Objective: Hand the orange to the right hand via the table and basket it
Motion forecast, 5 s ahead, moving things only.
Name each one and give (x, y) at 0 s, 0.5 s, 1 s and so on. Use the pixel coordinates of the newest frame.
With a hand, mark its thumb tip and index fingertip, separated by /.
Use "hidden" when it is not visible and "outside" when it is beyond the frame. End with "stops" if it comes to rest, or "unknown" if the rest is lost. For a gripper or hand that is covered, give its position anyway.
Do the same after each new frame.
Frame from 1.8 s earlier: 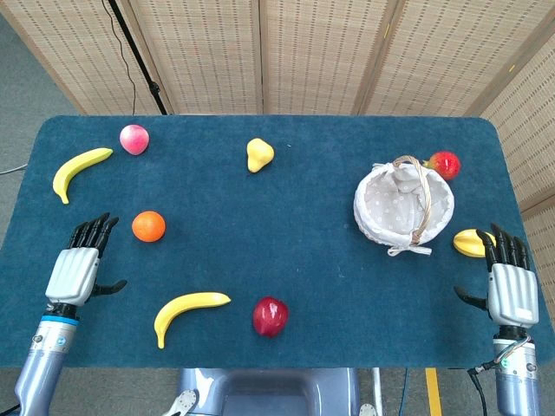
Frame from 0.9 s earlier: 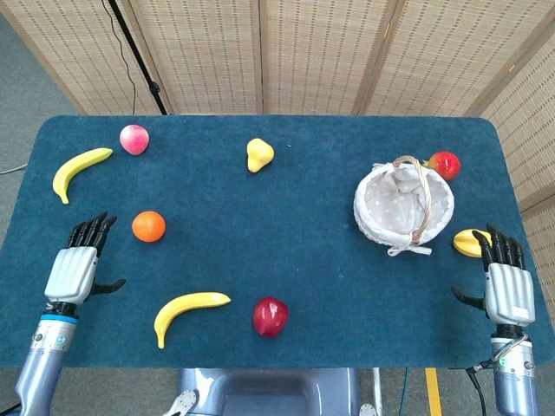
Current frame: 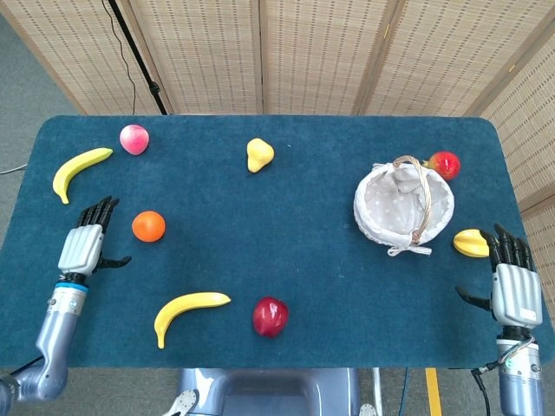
orange: (148, 226) (148, 226) (142, 233) (163, 220) (225, 228) (262, 251) (277, 264) (288, 260) (282, 259) (273, 261) (271, 270)
left robot hand: (131, 258)/(118, 200) (154, 249)/(145, 192) (157, 247)/(151, 221) (181, 231)/(176, 210) (241, 243)/(240, 220) (276, 268)/(278, 246) (289, 281)/(293, 260) (300, 276)/(311, 246) (294, 270)/(309, 226) (263, 264)/(277, 206) (167, 263)/(167, 198)
right robot hand: (457, 287)/(480, 231) (458, 289)/(481, 231) (459, 289)/(483, 231) (456, 289)/(480, 231) (457, 291)/(481, 233) (463, 291)/(490, 235) (465, 291)/(494, 234) (466, 291)/(496, 235) (467, 291)/(496, 235) (466, 291)/(494, 235) (457, 289)/(482, 233)

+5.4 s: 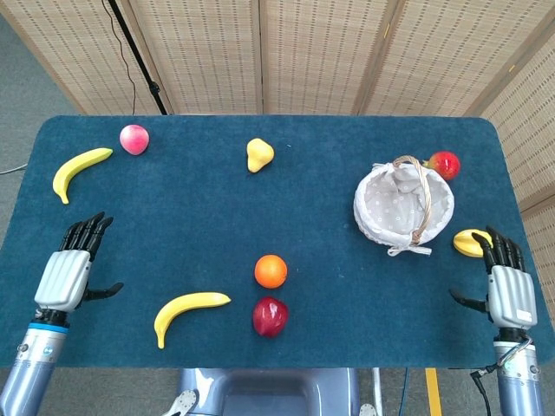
orange: (271, 270) (271, 270) (271, 270) (271, 270) (271, 270) (271, 271) (268, 280) (275, 276) (295, 256) (318, 234) (333, 208)
left robot hand: (122, 284)/(112, 218) (114, 291)/(100, 228) (107, 290)/(91, 226) (93, 286)/(72, 223) (88, 284)/(65, 221) (83, 283)/(58, 220) (75, 281)/(48, 218) (73, 280)/(44, 218) (78, 281)/(52, 219) (87, 284)/(64, 222) (91, 286)/(70, 224)
right robot hand: (450, 290)/(473, 234) (382, 309)/(382, 243) (328, 308)/(312, 247) (299, 298)/(282, 237) (283, 301)/(264, 243) (272, 301)/(254, 249) (260, 300)/(252, 266) (263, 289)/(261, 265) (282, 271)/(282, 246) (302, 250)/(304, 225) (316, 223)/(318, 200)

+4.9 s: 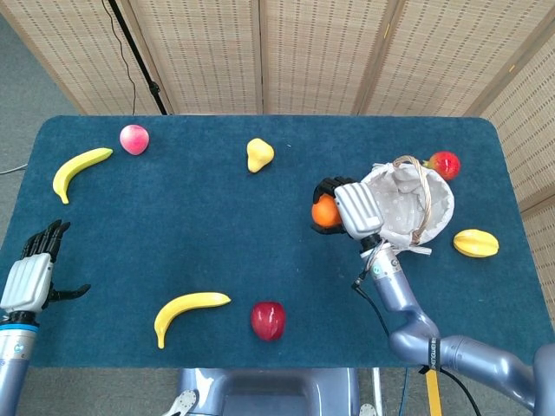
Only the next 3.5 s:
orange: (329, 211) (349, 199) (371, 198) (397, 198) (405, 197) (391, 207) (396, 219) (395, 219)
right robot hand: (312, 225)/(314, 203) (333, 213)/(335, 191) (356, 212)/(355, 191) (383, 211)/(381, 190) (393, 210)/(390, 183) (392, 221)/(385, 180) (399, 254)/(400, 206) (412, 270)/(417, 219)

